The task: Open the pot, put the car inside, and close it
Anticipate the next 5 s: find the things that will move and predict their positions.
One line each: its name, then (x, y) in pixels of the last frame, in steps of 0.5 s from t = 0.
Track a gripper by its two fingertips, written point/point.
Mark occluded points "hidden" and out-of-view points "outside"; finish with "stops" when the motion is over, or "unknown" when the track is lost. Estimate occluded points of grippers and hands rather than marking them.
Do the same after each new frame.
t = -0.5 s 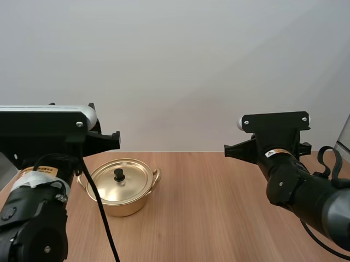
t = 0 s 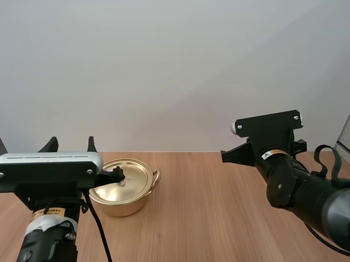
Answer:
robot's left gripper: (56, 143)/(93, 142) (84, 168)/(115, 166) (88, 180)/(118, 182) (88, 185)/(118, 184) (101, 186)/(106, 185) (103, 186)/(103, 186) (96, 187)/(96, 187) stops
robot's right gripper: (253, 140)/(253, 140) (255, 178)/(255, 178) (257, 193)/(257, 193) (257, 193)/(257, 193) (257, 193)/(257, 193) (257, 193)/(257, 193) (257, 193)/(257, 193) (257, 193)/(257, 193) (265, 164)/(265, 164) (278, 141)/(278, 141) (257, 161)/(257, 161)

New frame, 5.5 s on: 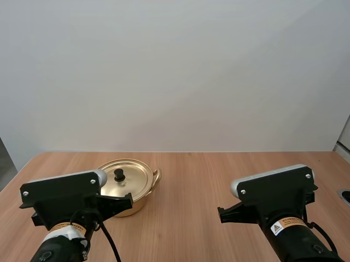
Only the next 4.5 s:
robot's left gripper: (97, 186)/(97, 186) (97, 186)/(97, 186) (97, 186)/(97, 186) (97, 186)/(97, 186) (97, 187)/(98, 187) (91, 187)/(91, 187) (94, 188)/(94, 188) (106, 187)/(107, 187) stops
robot's right gripper: (250, 181)/(250, 181) (255, 194)/(255, 194) stops

